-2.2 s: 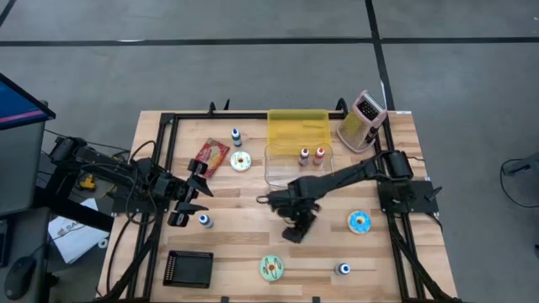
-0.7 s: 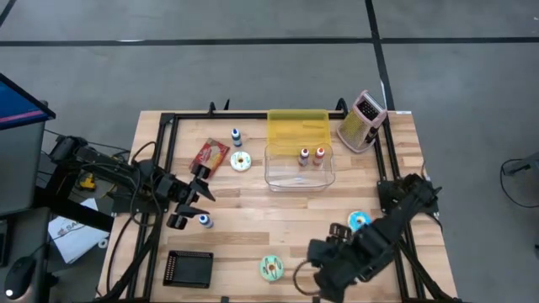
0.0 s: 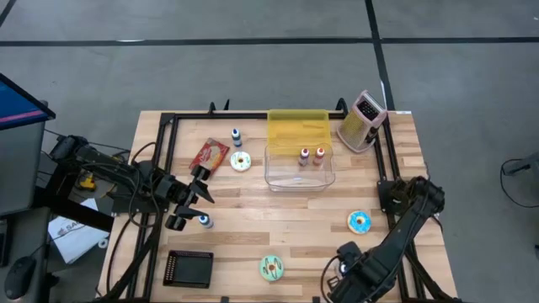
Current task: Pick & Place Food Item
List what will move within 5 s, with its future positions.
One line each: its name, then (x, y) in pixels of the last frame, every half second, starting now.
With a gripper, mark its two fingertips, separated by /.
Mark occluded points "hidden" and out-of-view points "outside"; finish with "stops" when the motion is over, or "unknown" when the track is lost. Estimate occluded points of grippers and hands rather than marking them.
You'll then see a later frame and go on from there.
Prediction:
blue bottle with white cap: (342, 269) (342, 269) hidden hidden hidden hidden hidden hidden hidden hidden (286, 156)
robot's left gripper: (213, 203)/(208, 214) (209, 209)/(203, 220) (206, 213)/(199, 224) stops
robot's right gripper: (355, 280)/(362, 277) (346, 273)/(365, 268) (340, 276)/(357, 271) (338, 275)/(355, 269) (337, 272)/(351, 265) (339, 271)/(350, 266) (341, 270)/(346, 267) (309, 249)/(313, 245) (292, 189)/(296, 184) (291, 147)/(296, 144) (287, 158)/(290, 154)

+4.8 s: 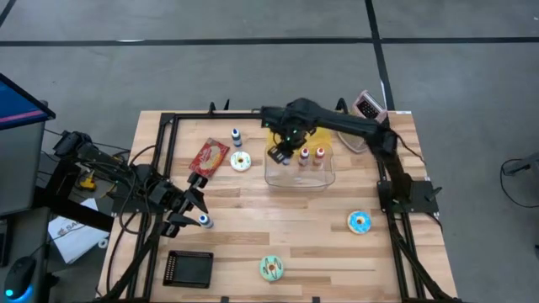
robot's left gripper: (207, 214)/(200, 225) (208, 214)/(202, 225) (209, 214)/(202, 225) (209, 214)/(202, 225) (209, 214)/(202, 225) (209, 214)/(202, 225) (209, 214)/(203, 225) (216, 210)/(210, 222) (234, 198)/(232, 209) (210, 194)/(212, 205) (198, 208)/(202, 217)
robot's right gripper: (287, 152)/(291, 149) (286, 155)/(289, 151) (286, 150)/(290, 146) (287, 151)/(290, 147) (286, 151)/(290, 147) (285, 152)/(290, 147) (283, 152)/(288, 146) (276, 170)/(281, 161) (293, 236)/(299, 224) (328, 273)/(333, 261) (330, 281)/(335, 268)

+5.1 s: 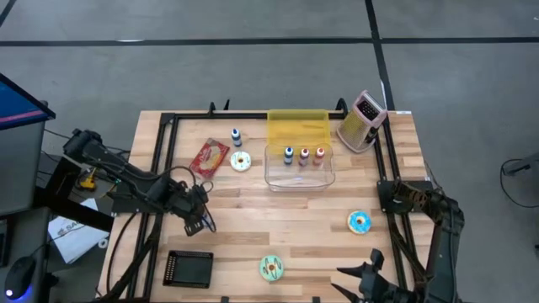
blue bottle with white cap: (205, 221) (205, 221) (213, 212) (231, 210) hidden hidden hidden hidden hidden (295, 172) (295, 171)
robot's left gripper: (197, 209)/(201, 218) (204, 213)/(206, 223) (206, 209)/(209, 220) (214, 209)/(216, 220) (242, 206)/(241, 217) (248, 213)/(245, 224) (249, 214)/(247, 221) (256, 212)/(256, 213) (282, 194)/(282, 195) (294, 167)/(295, 167) (302, 155)/(302, 155)
robot's right gripper: (332, 283)/(336, 270) (331, 282)/(336, 269) (331, 283)/(335, 270) (331, 284)/(335, 270) (329, 282)/(334, 269) (329, 282)/(334, 269) (330, 286)/(335, 273) (332, 291)/(336, 278) (335, 295)/(338, 281) stops

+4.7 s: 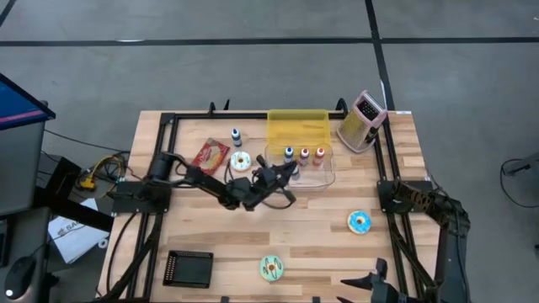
robot's left gripper: (297, 161)/(297, 161) (300, 156)/(300, 156) (299, 159)/(299, 159) (299, 161)/(299, 161) (301, 161)/(303, 162) (302, 161)/(305, 163) (283, 146)/(287, 150) (228, 115)/(233, 117) (229, 118)/(236, 127) (231, 123)/(238, 133) (235, 127)/(239, 138)
robot's right gripper: (338, 297)/(341, 282) (337, 295)/(340, 280) (336, 293)/(340, 278) (336, 292)/(340, 278) (336, 292)/(340, 277) (336, 292)/(340, 277) (338, 294)/(341, 279) (336, 292)/(340, 278) (332, 287)/(336, 273) stops

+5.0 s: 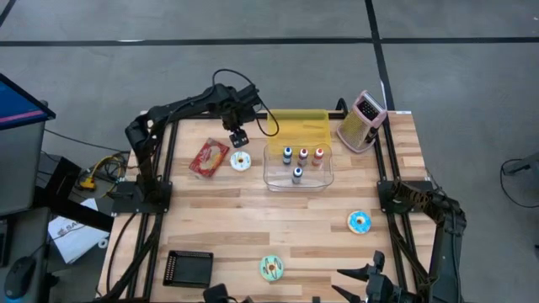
blue bottle with white cap: hidden hidden hidden hidden hidden hidden hidden hidden hidden (256, 155) (270, 160)
robot's left gripper: (235, 127)/(239, 138) (235, 132)/(238, 143) (239, 128)/(242, 139) (237, 128)/(240, 139) (237, 124)/(241, 134) (237, 126)/(241, 137) (240, 127)/(243, 135) (240, 128)/(242, 133) (239, 123)/(241, 128) (256, 153)/(257, 159) (273, 154)/(273, 160)

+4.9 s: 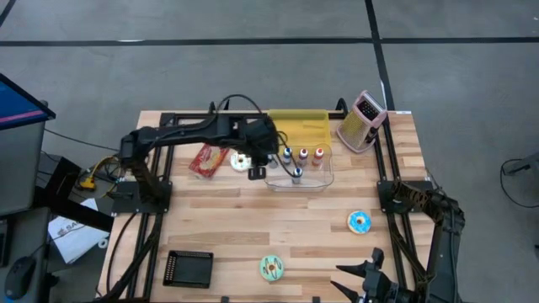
blue bottle with white cap: (270, 160) hidden hidden hidden hidden hidden hidden hidden (280, 169) stops
robot's left gripper: (271, 153)/(271, 159) (280, 159)/(279, 164) (284, 157)/(283, 163) (283, 162)/(282, 168) (282, 164)/(281, 169) (281, 161)/(281, 171) (283, 147)/(283, 159) (225, 136)/(229, 145) (198, 167)/(202, 176) (202, 171)/(205, 184) (207, 166)/(211, 178)
robot's right gripper: (331, 280)/(336, 267) (333, 281)/(338, 267) (334, 282)/(339, 268) (335, 283)/(340, 269) (336, 284)/(341, 271) (337, 286)/(341, 272) (338, 287)/(342, 273) (339, 289)/(343, 274) (338, 288)/(342, 274) (337, 286)/(341, 272) (339, 290)/(343, 276)

